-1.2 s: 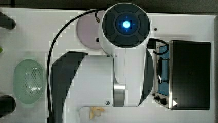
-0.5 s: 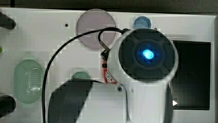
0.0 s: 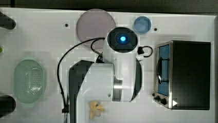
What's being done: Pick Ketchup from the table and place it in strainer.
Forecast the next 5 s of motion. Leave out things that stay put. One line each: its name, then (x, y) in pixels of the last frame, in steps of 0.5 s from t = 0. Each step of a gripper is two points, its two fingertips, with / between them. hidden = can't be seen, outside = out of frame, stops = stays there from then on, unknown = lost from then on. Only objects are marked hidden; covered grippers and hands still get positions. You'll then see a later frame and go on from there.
red ketchup bottle: hidden hidden hidden hidden (105, 70) (88, 67) (71, 64) (48, 68) (26, 84) (31, 84) (31, 85)
gripper: (122, 74)/(104, 66) (120, 72)/(103, 72) (118, 68)/(103, 70) (115, 76)/(102, 77) (114, 74)/(104, 75) (118, 73)/(106, 74) (103, 61)/(87, 62) (47, 78)/(33, 79) (24, 93)/(8, 93) (35, 92)/(19, 89) (60, 80)/(42, 69)

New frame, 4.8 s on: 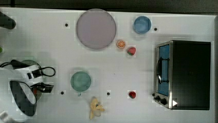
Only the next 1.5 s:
gripper: (48, 87)/(32, 80) (92, 71)/(75, 53) (133, 81)/(122, 60) (123, 84)/(111, 63)

